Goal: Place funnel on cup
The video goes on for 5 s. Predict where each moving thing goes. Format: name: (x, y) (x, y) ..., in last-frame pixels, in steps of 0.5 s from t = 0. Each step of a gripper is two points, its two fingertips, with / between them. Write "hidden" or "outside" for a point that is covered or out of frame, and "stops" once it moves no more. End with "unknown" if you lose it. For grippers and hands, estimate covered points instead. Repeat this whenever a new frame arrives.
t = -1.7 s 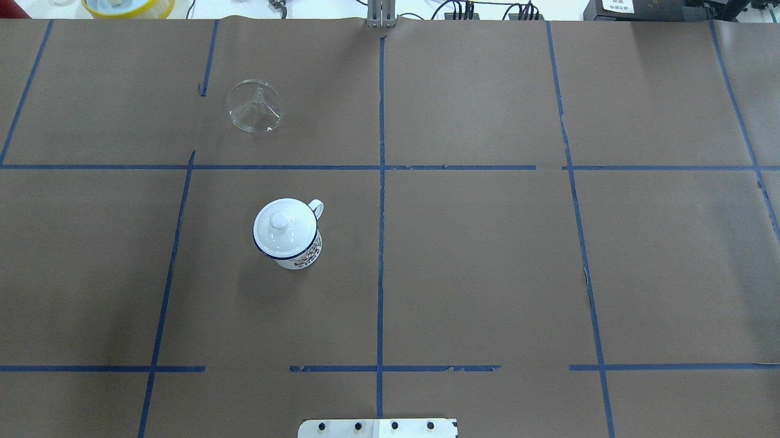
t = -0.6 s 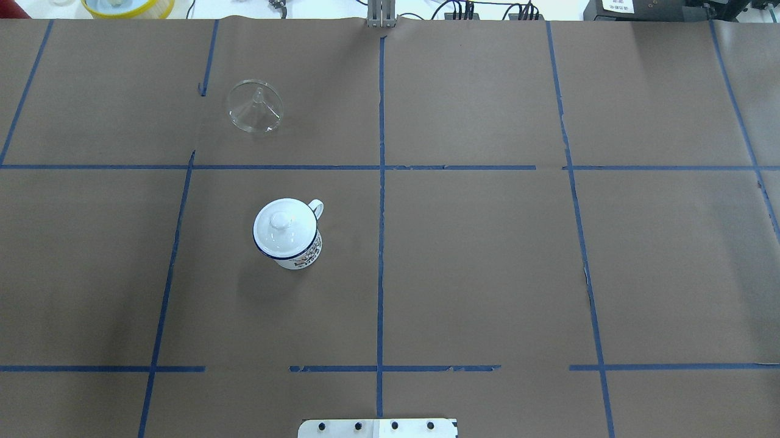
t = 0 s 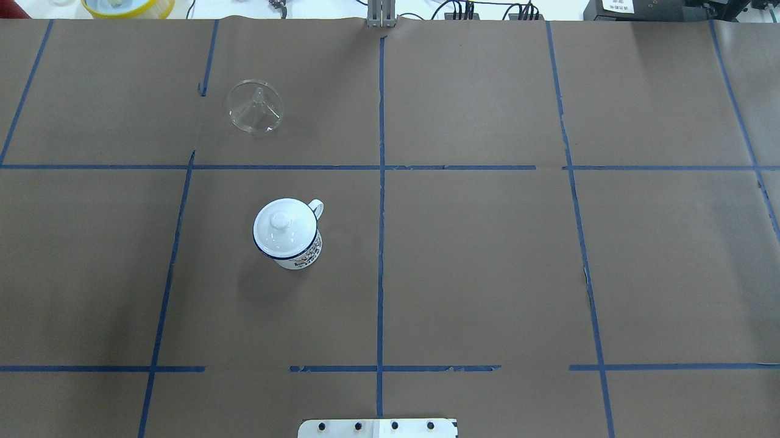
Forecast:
robot's left gripper: outside outside outside (88, 135)/(146, 136) (152, 149)/(209, 151) (215, 194)/(271, 193) (240, 209)/(291, 209) (251, 218)/(297, 219) (262, 218)/(295, 219) (266, 219)/(293, 219) (270, 218)/(290, 219)

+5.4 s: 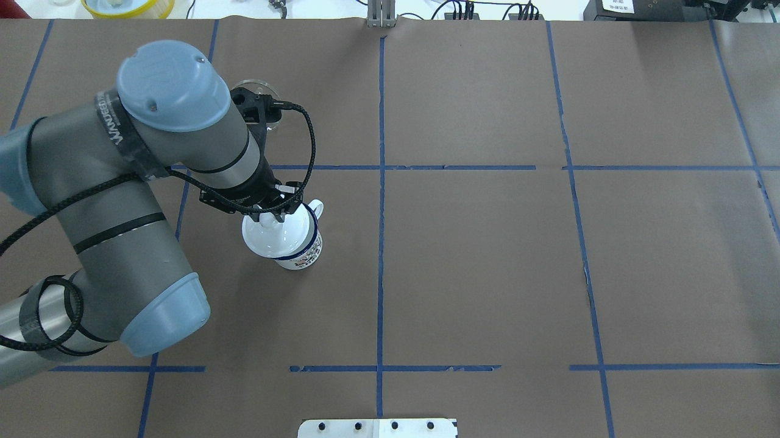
white round lid: (275, 226) (237, 199) (206, 202) (198, 217) (200, 225) stops
robot's left gripper: (260, 216)/(281, 216) (223, 184)/(245, 185) (181, 193)/(202, 195) (182, 209)/(201, 211) (185, 218)/(203, 219) (185, 222)/(203, 223) (176, 218)/(216, 221) (185, 198)/(234, 199) (211, 172)/(255, 152) (232, 140)/(262, 109) (247, 117)/(269, 81)

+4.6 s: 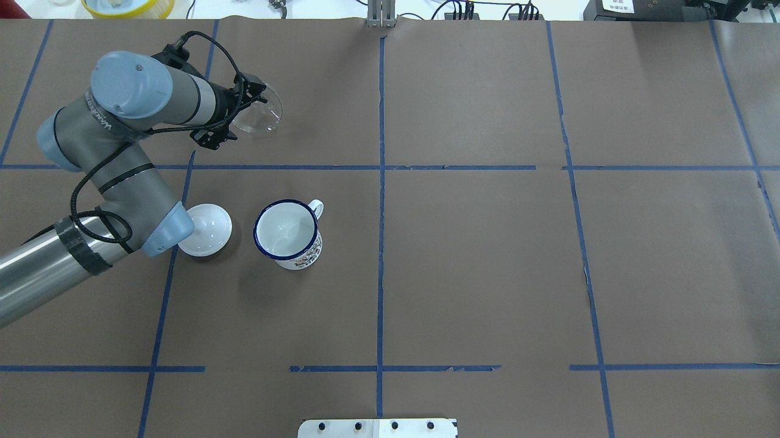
clear glass funnel: (255, 107) (255, 107) (255, 107) (254, 108) (254, 109) (256, 103) (255, 91) (231, 98) (209, 113) (210, 138) (230, 168)
robot's left gripper: (235, 135)/(263, 102) (249, 113)/(270, 76) (249, 110)/(268, 74) (256, 103)/(267, 82) (263, 92)/(265, 89) (268, 82)/(269, 81) (266, 66)/(267, 64) (251, 71)/(253, 70) (236, 93)/(238, 92) (243, 129)/(245, 129) (266, 164)/(268, 164)

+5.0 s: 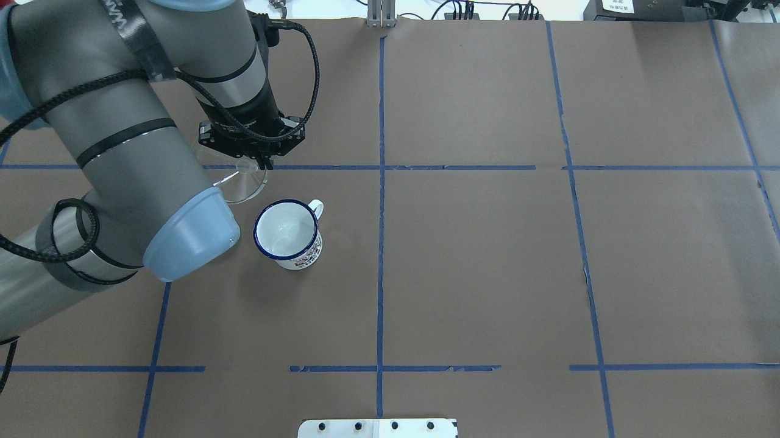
clear glass funnel: (232, 169) hidden hidden hidden hidden hidden hidden hidden (284, 227) stops
robot's left gripper: (267, 165)/(269, 165) (297, 180)/(299, 180) (306, 186)/(308, 186) (309, 211)/(312, 212) (309, 229)/(311, 229) (310, 235)/(312, 235) (297, 231)/(327, 238) (282, 224)/(338, 237) (252, 186)/(312, 198) (151, 96)/(211, 106) (1, 56)/(59, 74)

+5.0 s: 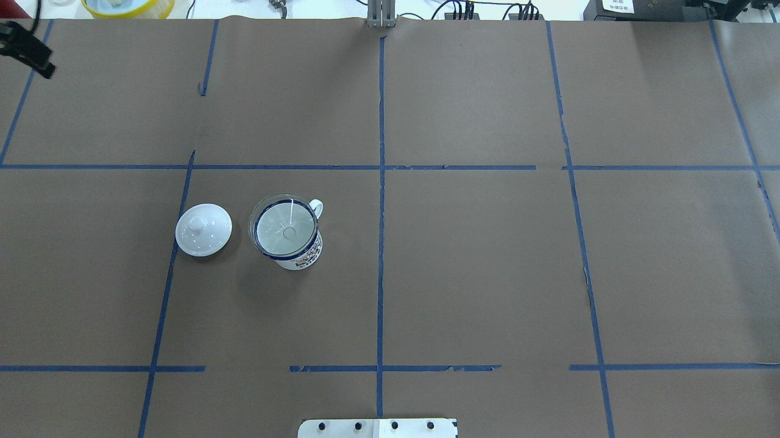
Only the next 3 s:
robot's left gripper: outside/(51, 74) outside outside outside outside outside outside

